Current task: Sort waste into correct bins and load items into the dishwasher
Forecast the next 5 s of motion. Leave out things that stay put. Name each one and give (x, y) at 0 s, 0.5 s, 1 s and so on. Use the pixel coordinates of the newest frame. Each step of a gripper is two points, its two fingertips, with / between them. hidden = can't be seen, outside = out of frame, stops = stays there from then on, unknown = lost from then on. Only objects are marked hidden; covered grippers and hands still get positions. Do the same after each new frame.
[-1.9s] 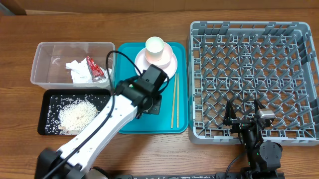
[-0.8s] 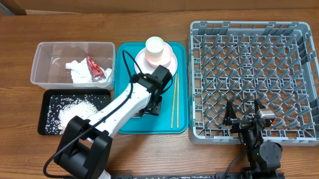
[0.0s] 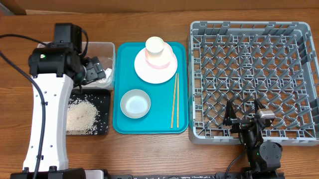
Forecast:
robot's right gripper: (228, 101)/(254, 100) (228, 101)/(254, 100) (222, 104)/(242, 98) (218, 108)/(235, 103) (235, 101)/(257, 105) (203, 86)/(210, 90) (168, 105)/(173, 106) (160, 106)/(166, 106) (166, 98)/(175, 98) (167, 101)/(175, 101) (172, 106)/(180, 107)

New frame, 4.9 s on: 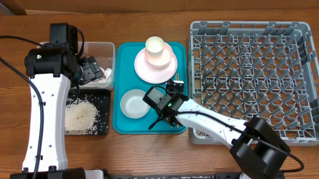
wooden chopstick: (174, 101) (174, 101) (174, 101) (174, 101) (174, 101) (173, 100) (173, 100) (173, 100) (178, 96) (190, 86) (203, 76)
robot's right gripper: (171, 106)/(179, 107) (170, 106)/(178, 107) (167, 104)/(175, 106) (167, 106)/(175, 107) (168, 108)/(175, 109) (167, 107)/(173, 108) (167, 107)/(172, 108) (168, 105)/(173, 106) (170, 105)/(171, 105) (173, 103)/(173, 103) (194, 85)/(194, 85)

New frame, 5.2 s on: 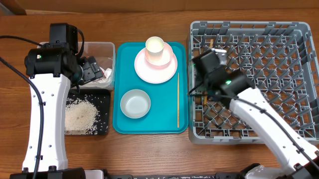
wooden chopstick: (208, 72) (206, 76) (204, 80) (201, 84) (197, 88) (195, 91) stops
robot's right gripper: (208, 78)/(208, 78) (208, 79)/(208, 79) (203, 85)/(203, 85) (198, 89)/(206, 89) (184, 81)/(193, 82) (151, 91)/(161, 91) (155, 95)/(164, 95) (157, 95)/(167, 95) (158, 95)/(168, 95) (160, 96)/(169, 95) (169, 101)/(177, 101)

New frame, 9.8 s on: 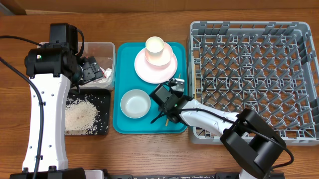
wooden chopstick: (173, 100) (173, 100) (176, 102) (198, 81) (204, 82) (203, 84) (202, 86) stops
small grey-white bowl: (136, 104) (136, 104) (136, 104) (136, 104) (136, 104) (136, 104) (136, 104) (136, 104) (136, 104) (140, 105) (146, 106)
robot's right gripper: (167, 100)/(176, 102) (173, 99)/(176, 100) (178, 103)/(178, 103) (192, 79)/(192, 79) (205, 81)/(206, 81) (200, 85)/(203, 85) (195, 81)/(201, 81) (148, 90)/(153, 89) (137, 104)/(139, 103) (143, 101)/(143, 101) (146, 104)/(146, 104)

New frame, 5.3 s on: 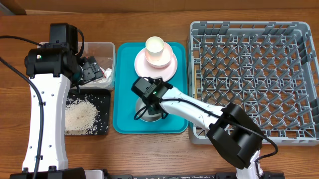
small grey-white bowl: (151, 107) hidden hidden hidden hidden (159, 104) (159, 104) (159, 105) (172, 99) (187, 93) (201, 87)
robot's right gripper: (162, 105)/(162, 105) (166, 102)/(169, 101) (143, 105)/(153, 103) (146, 116)/(156, 113) (146, 117)/(155, 113) (144, 116)/(151, 112) (146, 117)/(152, 114) (150, 119)/(153, 117) (152, 117)/(152, 117) (143, 102)/(143, 102) (195, 83)/(196, 83)

